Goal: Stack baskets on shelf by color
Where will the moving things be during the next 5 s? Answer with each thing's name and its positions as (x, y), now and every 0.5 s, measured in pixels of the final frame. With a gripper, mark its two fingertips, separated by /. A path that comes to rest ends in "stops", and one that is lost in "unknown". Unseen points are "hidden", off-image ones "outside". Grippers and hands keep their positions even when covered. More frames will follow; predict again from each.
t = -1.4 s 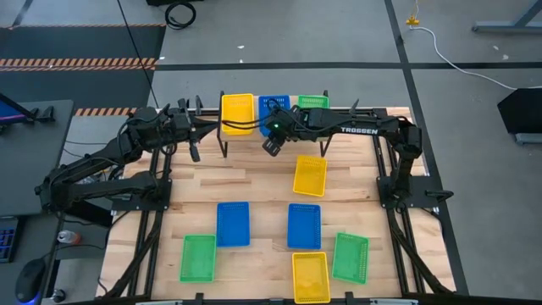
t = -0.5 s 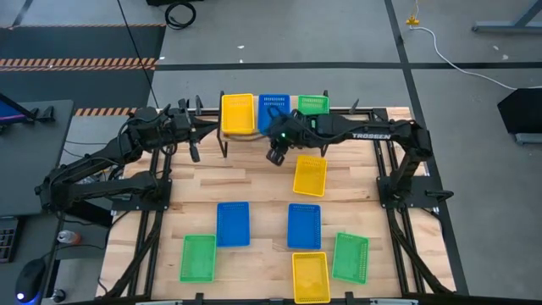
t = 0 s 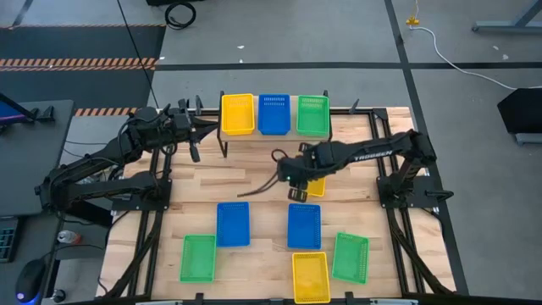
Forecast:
yellow plastic basket: (310, 175) (310, 174) (309, 174) (304, 169) (279, 147) (255, 126) (239, 109) (240, 105) stops
robot's left gripper: (219, 123)/(220, 125) (220, 125)/(220, 128) (220, 125)/(220, 127) (220, 125)/(220, 127) (220, 125)/(220, 127) (219, 125)/(220, 127) (206, 126)/(206, 127) stops
robot's right gripper: (293, 180)/(296, 171) (309, 196)/(310, 187) (312, 197)/(313, 189) (309, 193)/(310, 193) (277, 191)/(277, 191) (248, 156)/(248, 155) (245, 133)/(245, 132) (245, 128)/(245, 128) stops

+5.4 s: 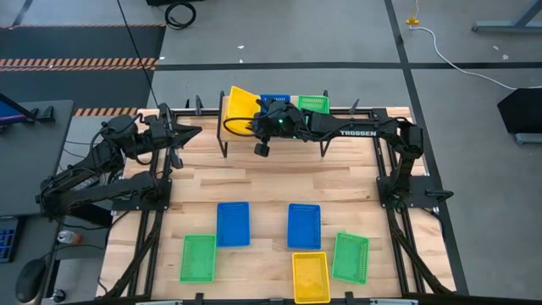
robot's left gripper: (203, 127)/(203, 129) (203, 127)/(203, 129) (203, 127)/(203, 129) (203, 127)/(203, 129) (203, 128)/(203, 129) (208, 131)/(209, 134) (233, 121)/(236, 133) (236, 130)/(237, 143) (235, 127)/(236, 139) (231, 126)/(233, 133) (231, 131)/(232, 133)
robot's right gripper: (247, 128)/(247, 125) (248, 127)/(248, 125) (248, 126)/(249, 124) (248, 131)/(249, 125) (248, 136)/(249, 131) (259, 145)/(260, 139) (295, 148)/(297, 142) (307, 143)/(308, 136) (313, 155)/(314, 149) (306, 157)/(306, 151) (306, 157)/(307, 151)

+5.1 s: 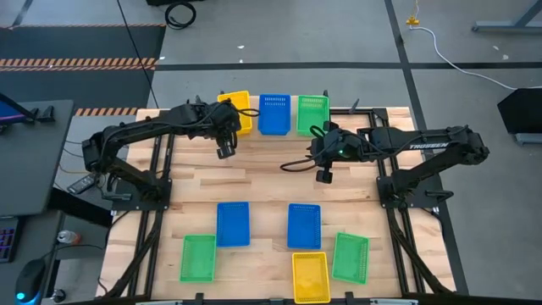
blue plastic basket: (233, 224) (233, 224) (233, 224) (233, 224) (233, 224) (233, 224) (233, 224) (234, 221) (242, 201) (271, 148) (274, 117)
robot's left gripper: (231, 132)/(232, 134) (229, 130)/(230, 134) (229, 128)/(231, 133) (233, 128)/(235, 133) (233, 186)/(234, 192) (238, 229)/(239, 240) (232, 237)/(234, 251) (237, 235)/(238, 246) (248, 220)/(248, 220) (274, 166)/(274, 166) (282, 126)/(282, 126)
robot's right gripper: (306, 157)/(307, 151) (306, 157)/(307, 151) (306, 157)/(307, 151) (306, 157)/(307, 151) (306, 159)/(307, 153) (307, 168)/(307, 162) (308, 179)/(309, 173) stops

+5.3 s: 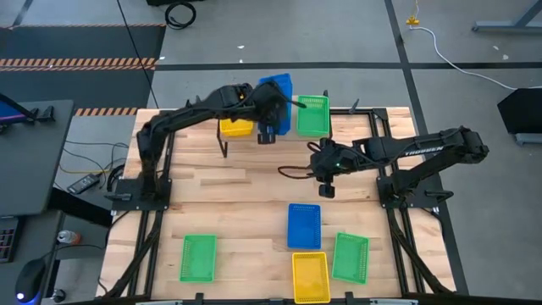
blue plastic basket: (275, 98) (275, 104) (274, 108) (273, 112) stops
robot's left gripper: (279, 119)/(279, 119) (277, 120)/(277, 120) (276, 123)/(277, 125) (273, 121)/(273, 126) (269, 122)/(270, 128) (272, 126)/(273, 133) (275, 130)/(275, 133) stops

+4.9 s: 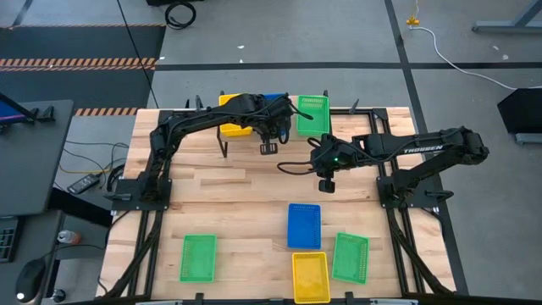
green plastic basket: (351, 258) (351, 258) (351, 258) (351, 258) (351, 258) (351, 258) (351, 258) (351, 258) (352, 252) (353, 243) (352, 233)
robot's left gripper: (275, 131)/(275, 133) (275, 132)/(276, 135) (274, 128)/(274, 135) (272, 123)/(274, 131) (270, 136)/(271, 144) (254, 129)/(256, 137) (239, 142)/(240, 149) (235, 145)/(237, 153) (237, 154)/(237, 162) stops
robot's right gripper: (309, 170)/(309, 164) (309, 170)/(309, 164) (309, 170)/(309, 165) (309, 170)/(309, 165) (309, 171)/(309, 165) (311, 176)/(312, 170) (328, 200)/(329, 195) (350, 237)/(352, 232) (357, 244)/(358, 239) (350, 205)/(352, 200) (347, 228)/(349, 222)

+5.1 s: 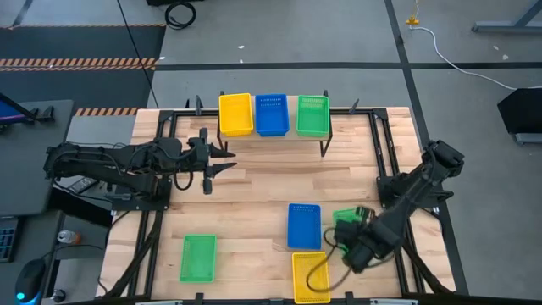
green plastic basket: (352, 231) (352, 230) (352, 230) (353, 218) (348, 197) (321, 146) (311, 114) (313, 104) (314, 106) (314, 109) (313, 112)
robot's left gripper: (236, 156)/(237, 164) (235, 171)/(235, 178) stops
robot's right gripper: (350, 242)/(351, 236) (358, 258)/(359, 248) (357, 256)/(358, 243) (358, 250)/(358, 250) (348, 220)/(348, 220) (323, 166)/(323, 166) (309, 128)/(309, 128) (312, 127)/(312, 127) (313, 128)/(314, 127) (315, 126)/(315, 121) (316, 131)/(317, 125)

